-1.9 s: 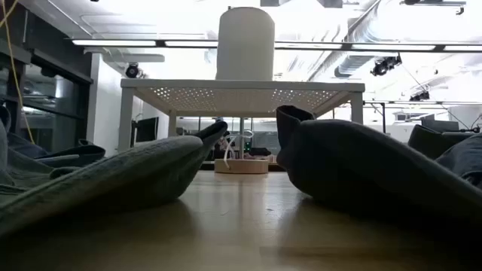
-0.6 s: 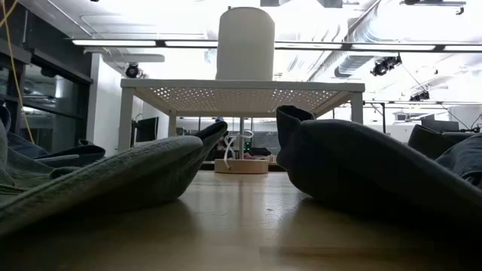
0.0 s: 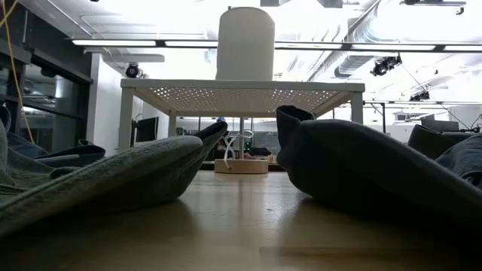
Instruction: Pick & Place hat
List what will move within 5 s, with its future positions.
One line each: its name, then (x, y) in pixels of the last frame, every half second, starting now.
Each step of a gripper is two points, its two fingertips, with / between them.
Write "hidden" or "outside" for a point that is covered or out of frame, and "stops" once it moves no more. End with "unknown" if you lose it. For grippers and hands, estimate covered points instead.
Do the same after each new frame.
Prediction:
robot's right gripper: outside outside outside outside outside outside outside (384, 3)/(384, 3) (369, 30)/(369, 30) (372, 62)/(372, 62) (401, 83)/(409, 86)

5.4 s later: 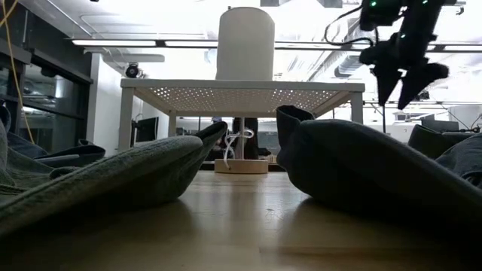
dark blue baseball cap: hidden hidden hidden hidden hidden (393, 133) (390, 108) (374, 63) (337, 27) (310, 18) (305, 28)
robot's right gripper: (380, 108)/(398, 111) (369, 134)/(389, 133) (350, 153)/(373, 153) (355, 160)/(378, 158) (367, 159)/(375, 159) (386, 129)/(386, 129) (399, 80)/(400, 80) (390, 24)/(390, 25) outside outside outside

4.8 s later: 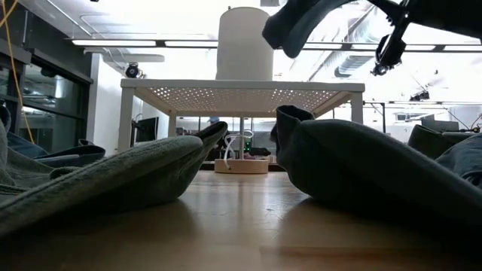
dark blue baseball cap: (305, 20) (305, 39) (288, 52) (281, 61) (284, 65) (288, 67) (291, 68) (292, 67) (291, 68) (285, 72) (282, 73)
robot's right gripper: outside (342, 12)/(342, 13) (317, 18)/(317, 19) (306, 48)/(306, 50) (310, 63)/(311, 65) (319, 74)/(321, 84) (327, 67)/(332, 85) (335, 64)/(339, 82) (335, 70)/(336, 77) (329, 48)/(329, 48) (331, 32)/(331, 32)

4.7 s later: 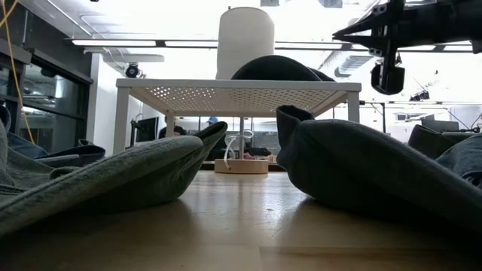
dark blue baseball cap: (282, 73) (282, 73) (282, 73) (282, 73) (282, 73) (282, 73) (281, 72) (291, 71) (305, 72) stops
robot's right gripper: (330, 37)/(330, 37) (331, 22)/(331, 22) outside (276, 10)/(276, 14) (263, 38)/(268, 38) (272, 63)/(279, 58) (274, 68)/(277, 66) (293, 59)/(293, 59) (309, 60)/(308, 59) (314, 64)/(311, 61) (302, 44)/(298, 41)

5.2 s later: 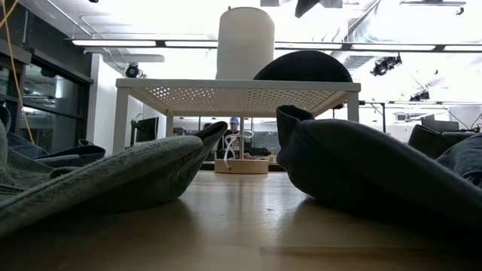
dark blue baseball cap: (304, 73) (304, 73) (304, 73) (304, 73) (304, 73) (304, 73) (303, 73) (298, 71) (291, 71) stops
robot's right gripper: (298, 17)/(297, 19) outside (422, 35)/(437, 37) (387, 71)/(404, 71) (367, 113)/(375, 116) (347, 127)/(347, 127) (337, 121)/(338, 121) (327, 114)/(327, 114) (329, 115)/(329, 115) (332, 99)/(332, 99) (339, 105)/(339, 105)

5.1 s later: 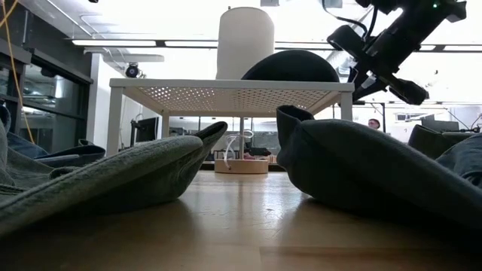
robot's right gripper: (338, 107)/(338, 107) (325, 107)/(325, 107) (321, 104)/(321, 104) (343, 93)/(343, 93) (420, 58)/(420, 58) (472, 72)/(478, 72) (471, 106)/outside outside outside outside outside

